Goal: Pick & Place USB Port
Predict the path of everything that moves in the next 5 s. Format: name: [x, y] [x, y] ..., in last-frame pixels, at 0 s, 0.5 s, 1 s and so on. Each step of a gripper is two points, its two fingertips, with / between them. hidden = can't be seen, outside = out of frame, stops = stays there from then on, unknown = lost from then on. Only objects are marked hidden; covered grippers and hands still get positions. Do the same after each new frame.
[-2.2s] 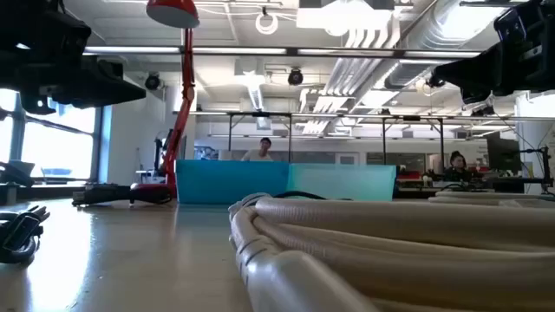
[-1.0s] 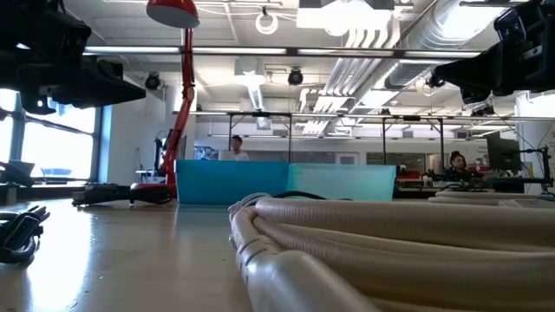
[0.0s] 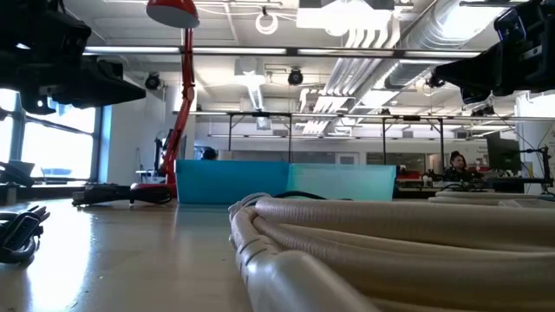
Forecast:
robot's left gripper: [141, 99]/[141, 99] [147, 98]/[147, 98] [144, 97]/[144, 97] [143, 93]/[143, 93] [148, 97]/[148, 97] [154, 92]/[154, 92] [150, 98]/[150, 98] [148, 103]/[148, 103] [146, 102]/[146, 102] stops
robot's right gripper: [435, 72]/[435, 72] [435, 72]/[435, 72] [433, 56]/[433, 56] [439, 50]/[441, 53] [443, 66]/[457, 65] [423, 110]/[440, 111] [436, 157]/[455, 153] [466, 158]/[488, 151] [453, 192]/[478, 189] [449, 207]/[470, 206] [463, 207]/[466, 206]

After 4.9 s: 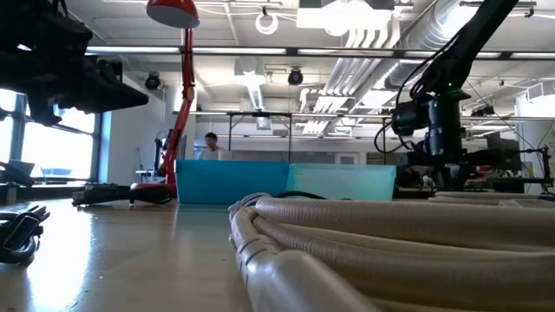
thin black cable bundle: [454, 190] [453, 168] [415, 62] [365, 15] [323, 20] [312, 26] [301, 32] [295, 37] [267, 43] [250, 73] [250, 120]
robot's left gripper: [144, 101]/[144, 101] [138, 95]/[138, 95] [132, 60]/[131, 60] [159, 34]/[148, 22] [199, 22]/[188, 6] [261, 5]/outside outside [291, 6]/[290, 6] [267, 46]/[266, 46] [263, 63]/[263, 63] [261, 122]/[261, 122]
robot's right gripper: [461, 207]/[466, 207] [460, 164]/[463, 164] [409, 62]/[410, 64] [366, 27]/[365, 30] [303, 22]/[302, 23] [286, 37]/[285, 37] [283, 41]/[283, 40] [286, 47]/[286, 45] [349, 17]/[355, 11] [383, 0]/[387, 2] [387, 5]/[389, 11]

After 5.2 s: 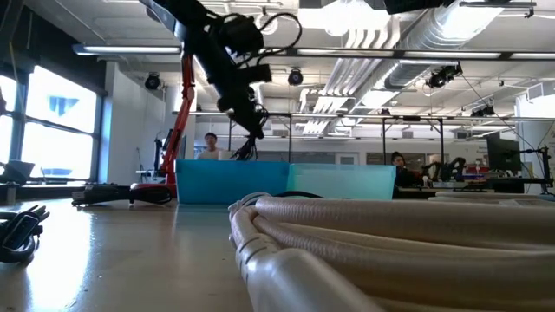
thin black cable bundle: [250, 139] [273, 170] stops
coiled white cable: [487, 199] [487, 199] [487, 199] [487, 199] [487, 199] [487, 199] [487, 199] [490, 199] [447, 147] [373, 130] [331, 138]
robot's left gripper: [260, 138]/[260, 138] [254, 151]/[254, 152] [256, 111]/[253, 109] [206, 74]/[189, 60] [198, 57]/[180, 58] outside outside [131, 25]/[124, 37] [122, 68]/[116, 79] [127, 63]/[119, 77] [117, 78]/[104, 90]
robot's right gripper: [386, 5]/[388, 11] [391, 13]/[390, 21] [392, 15]/[391, 24] [441, 87]/[443, 90] [487, 172]/[491, 168] [494, 207]/[489, 199] [486, 218]/[478, 208] [490, 215]/[490, 214] [441, 149]/[441, 148] [342, 88]/[342, 89] [316, 132]/[317, 133]

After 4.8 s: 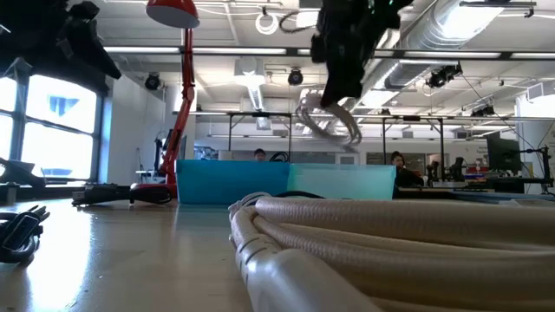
coiled white cable: [329, 120] [334, 165] [339, 177] hidden hidden hidden hidden hidden hidden hidden hidden
thick black cable bundle: [122, 195] [122, 195] [122, 195] [122, 195] [122, 195] [122, 195] [122, 195] [103, 193] [133, 119] [190, 32] [223, 87]
translucent mint bin: [342, 184] [353, 184] stops
robot's left gripper: [121, 74]/[109, 86] [119, 77]/[106, 87] [120, 75]/[108, 85] [114, 74]/[102, 76] [116, 96]/[93, 94] [119, 149]/[103, 145] [123, 191]/[109, 195] [106, 214]/[104, 214] [103, 133]/[100, 133] [203, 26]/[202, 26] [230, 97]/[229, 97]
robot's right gripper: [324, 106]/[324, 107] [330, 155]/[330, 155] [333, 157]/[337, 157] [334, 142]/[340, 143] [336, 91]/[339, 95] [338, 78]/[339, 83] [346, 78]/[346, 82] [348, 70]/[346, 75] [371, 79]/[369, 79] [386, 84]/[384, 82] [415, 85]/[414, 82]

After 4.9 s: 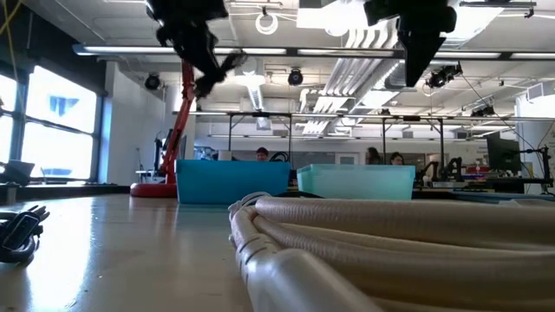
thick black cable bundle: [219, 74] [238, 139] [236, 175] hidden hidden hidden hidden hidden hidden hidden hidden
coiled white cable: [543, 207] [543, 207] [543, 207] [543, 207] [543, 207] [543, 207] [545, 205] [515, 172] [433, 99] [367, 49] [363, 96]
robot's left gripper: [222, 83]/[221, 83] [240, 146]/[239, 146] [242, 156]/[234, 155] [259, 101]/[245, 98] [226, 17]/[203, 16] outside/[198, 4] outside/[195, 3] outside/[174, 1] [155, 10]/[142, 13] stops
robot's right gripper: [414, 86]/[412, 83] [420, 81]/[417, 78] [421, 79]/[418, 76] [491, 68]/[488, 73] outside outside outside outside [432, 94]/[432, 95] [368, 49]/[368, 49] [356, 119]/[357, 119]

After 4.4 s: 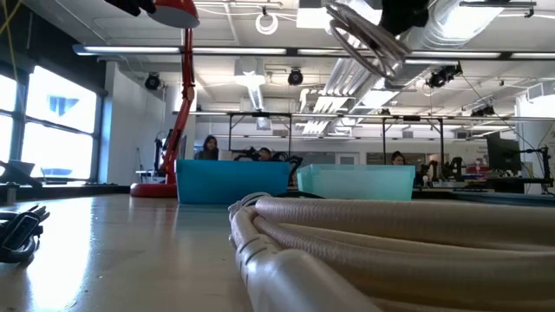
coiled white cable: [368, 40] [364, 86] [360, 133] [356, 179] hidden hidden hidden hidden hidden hidden hidden
robot's left gripper: [156, 12]/[141, 14] [157, 11]/[144, 15] [157, 11]/[144, 15] [150, 17]/[136, 20] [148, 26]/[130, 29] [154, 33]/[136, 39] [159, 38]/[140, 45] [160, 49]/[140, 56] [159, 49]/[136, 54] [168, 44]/[147, 49] [192, 22]/[174, 28]
robot's right gripper: [374, 48]/[374, 49] [356, 103]/[357, 103] [359, 158]/[359, 158] [358, 159]/[363, 156] [359, 104]/[364, 103] [440, 28]/[438, 46] outside outside outside outside [499, 161]/[499, 161]

